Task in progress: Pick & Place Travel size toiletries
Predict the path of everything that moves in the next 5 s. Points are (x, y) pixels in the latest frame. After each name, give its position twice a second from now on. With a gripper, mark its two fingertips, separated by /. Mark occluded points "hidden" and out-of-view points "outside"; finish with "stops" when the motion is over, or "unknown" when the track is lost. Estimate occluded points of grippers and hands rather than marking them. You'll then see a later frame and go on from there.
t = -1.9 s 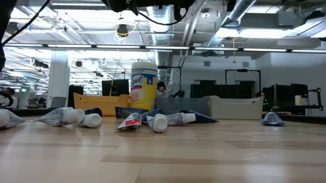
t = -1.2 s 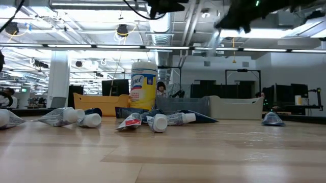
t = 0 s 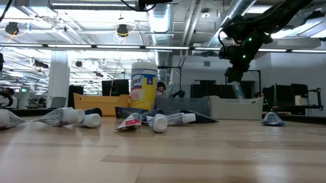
dark navy tube: (87, 114) (87, 114) (87, 114) (87, 114) (87, 114) (86, 114) (85, 114) (93, 99) (108, 68) (103, 80) (98, 89)
robot's left gripper: outside (163, 18)/(166, 7) (121, 59)/(117, 52) (95, 91)/(87, 91) (90, 107)/(83, 109) (91, 113)/(83, 115) (89, 122)/(82, 124) (98, 105)/(96, 106) (114, 68)/(117, 68) (103, 80)/(107, 81) (102, 91)/(106, 92)
robot's right gripper: (228, 83)/(230, 78) (228, 69)/(234, 63) outside/(234, 4) outside outside outside outside outside outside outside outside

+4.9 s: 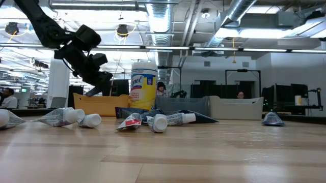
dark navy tube: (132, 113) (132, 113) (132, 113) (132, 113) (132, 113) (132, 113) (132, 113) (132, 113) (132, 113) (134, 110) (138, 93)
robot's left gripper: (103, 89)/(106, 90) (102, 92)/(107, 94) (104, 81)/(113, 84) (123, 41)/(130, 37) (143, 60)/(147, 56) (140, 92)/(143, 94) (149, 106)/(152, 110) (142, 113)/(145, 117) (141, 115)/(142, 117) (142, 114)/(143, 116) (149, 94)/(150, 95)

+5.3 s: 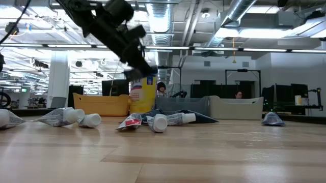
dark navy tube: (141, 73) (134, 40) (123, 23) (118, 28) (109, 48) (105, 78) (104, 90) (107, 98) hidden hidden hidden
robot's left gripper: (150, 71)/(152, 71) (143, 37)/(145, 35) (129, 20)/(132, 19) (123, 27)/(127, 26) (114, 44)/(117, 44) (111, 78)/(114, 79) (110, 91)/(114, 92) (108, 91)/(112, 93) (114, 84)/(120, 84) (140, 67)/(143, 61) (148, 88)/(153, 83)

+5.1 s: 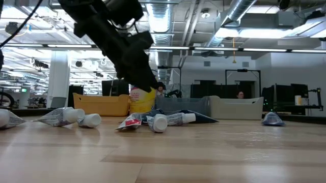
dark navy tube: (145, 116) (144, 117) (138, 116) (137, 106) (142, 70) (135, 38) (116, 51) (99, 70) (92, 82) (92, 91) (94, 95)
robot's left gripper: (151, 92)/(158, 89) (148, 117)/(156, 118) (147, 121)/(151, 122) (147, 110)/(150, 110) (150, 72)/(154, 70) (142, 38)/(144, 34) (122, 50)/(125, 50) (101, 76)/(105, 76) (96, 80)/(100, 80) (100, 92)/(103, 93) (97, 94)/(102, 96)

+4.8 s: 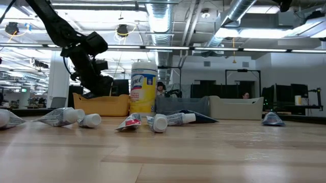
dark navy tube: (273, 119) (273, 119) (273, 119) (273, 119) (273, 119) (273, 119) (273, 119) (274, 120) (261, 116) (202, 71) (178, 37)
robot's left gripper: (98, 95)/(101, 96) (97, 94)/(104, 96) (103, 90)/(111, 93) (116, 77)/(124, 79) (129, 50)/(136, 49) (129, 43)/(137, 40) (129, 43)/(137, 40) (129, 43)/(136, 41) (129, 43)/(136, 41) (135, 44)/(140, 35) (151, 30)/(153, 16)
robot's right gripper: outside outside outside outside (243, 12)/(248, 25) (242, 80)/(261, 87) (253, 111)/(276, 112) (257, 126)/(281, 127) (257, 123)/(265, 124) (191, 74)/(195, 77) (171, 32)/(173, 36)

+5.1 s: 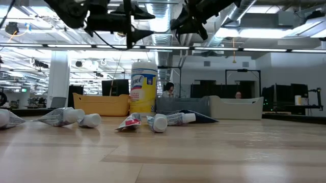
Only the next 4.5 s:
dark navy tube: (176, 31) (175, 30) (174, 29) (174, 28) (174, 27) (174, 27) (171, 27) (156, 29) (128, 47) (112, 78)
robot's left gripper: (155, 32)/(156, 18) (168, 28)/(168, 14) (174, 27)/(173, 12) (175, 25)/(174, 9) (176, 22)/(175, 10) (176, 20)/(175, 13) (175, 20)/(174, 13) (166, 22)/(164, 16) (124, 43)/(127, 41) (113, 81)/(118, 81)
robot's right gripper: (170, 30)/(173, 34) (170, 29)/(172, 33) (169, 27)/(171, 31) (168, 26)/(171, 30) (168, 26)/(170, 30) (168, 25)/(170, 30) (168, 24)/(173, 34) (179, 19)/(184, 32) (190, 25)/(195, 37) (190, 28)/(195, 39)

